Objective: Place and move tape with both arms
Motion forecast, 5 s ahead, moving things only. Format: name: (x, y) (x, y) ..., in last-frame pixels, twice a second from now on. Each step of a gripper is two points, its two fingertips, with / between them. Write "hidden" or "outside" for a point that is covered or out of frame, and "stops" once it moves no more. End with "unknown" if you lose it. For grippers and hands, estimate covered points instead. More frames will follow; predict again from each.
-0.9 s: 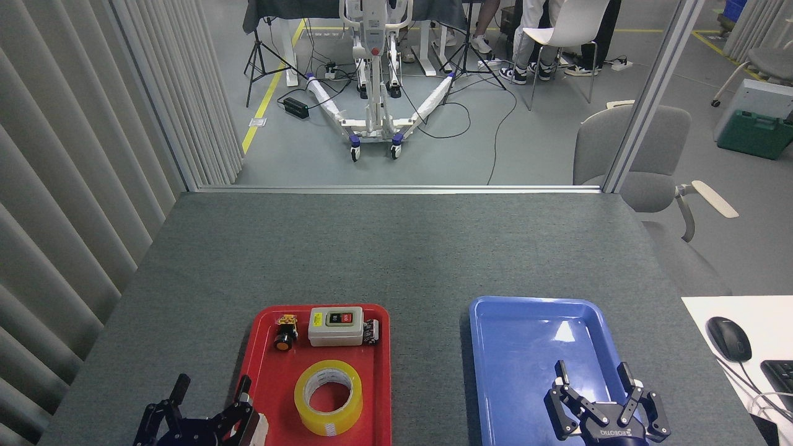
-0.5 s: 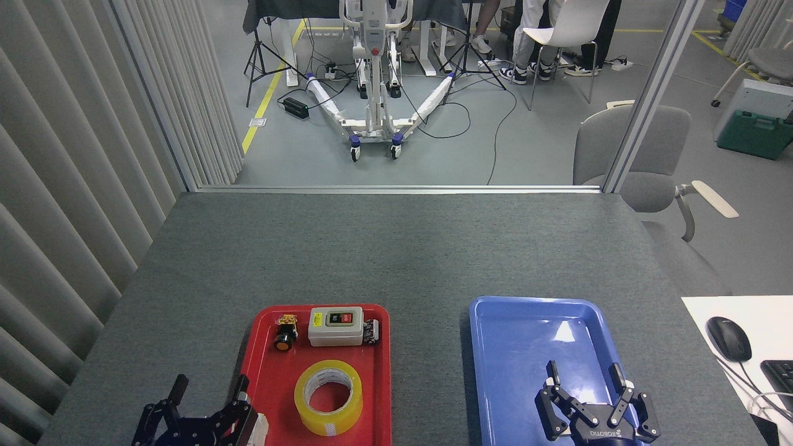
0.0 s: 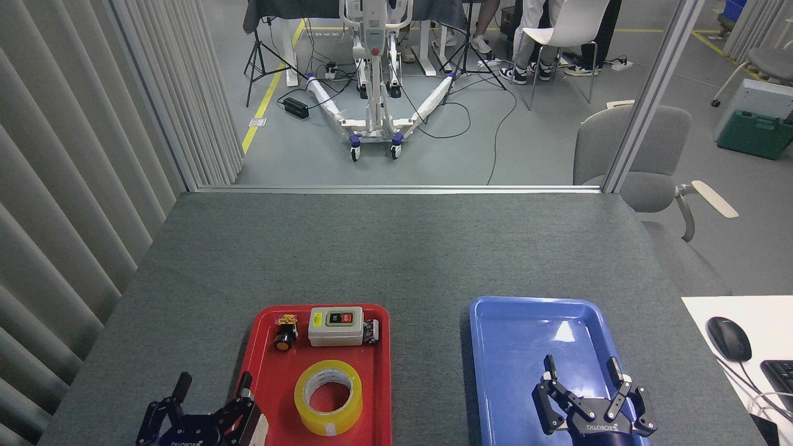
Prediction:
yellow tape roll: (328, 398) (328, 398) (328, 398) (328, 398) (328, 398) (327, 399) (342, 400) (420, 390) (463, 388) (482, 394) (495, 403)
robot's left gripper: (188, 371)/(244, 370) (190, 367)/(245, 366) (197, 355)/(252, 355) (260, 348)/(308, 355) (274, 361)/(321, 371) (274, 379)/(306, 387) (319, 394)/(319, 394) (419, 367)/(419, 367) (462, 366)/(462, 366) (482, 379)/(482, 379) (494, 384)/(494, 384)
robot's right gripper: (608, 358)/(550, 356) (607, 359)/(549, 360) (608, 359)/(550, 360) (610, 360)/(551, 360) (610, 359)/(552, 360) (612, 360)/(553, 361) (623, 359)/(564, 361) (630, 363)/(571, 366) (603, 366)/(561, 402) (553, 386)/(518, 432) (515, 414)/outside

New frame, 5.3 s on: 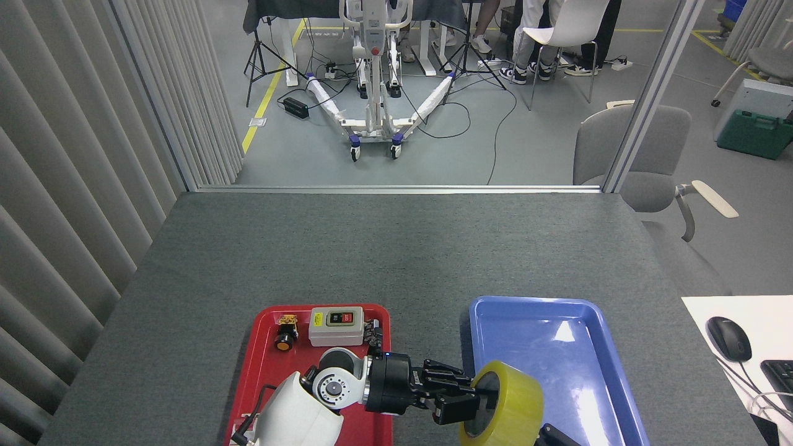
yellow tape roll: (502, 410) (503, 410) (519, 410) (565, 369) (576, 365) (557, 386) (545, 384) (538, 393) (537, 403) stops
robot's left gripper: (500, 392)/(500, 392) (497, 392)/(504, 402) (434, 318)/(451, 339) (271, 270)/(301, 275) (219, 331)/(275, 333) (228, 334)/(283, 340) (232, 331)/(287, 337) (230, 331)/(286, 336) stops
robot's right gripper: (499, 419)/outside (482, 435)/(482, 435) (493, 430)/(493, 430) (537, 367)/(537, 367) (547, 377)/(547, 377) (533, 379)/(521, 376) (569, 387)/(522, 374) (588, 348)/(538, 337) (630, 323)/(575, 321) (634, 333)/(578, 332) (644, 348)/(586, 347)

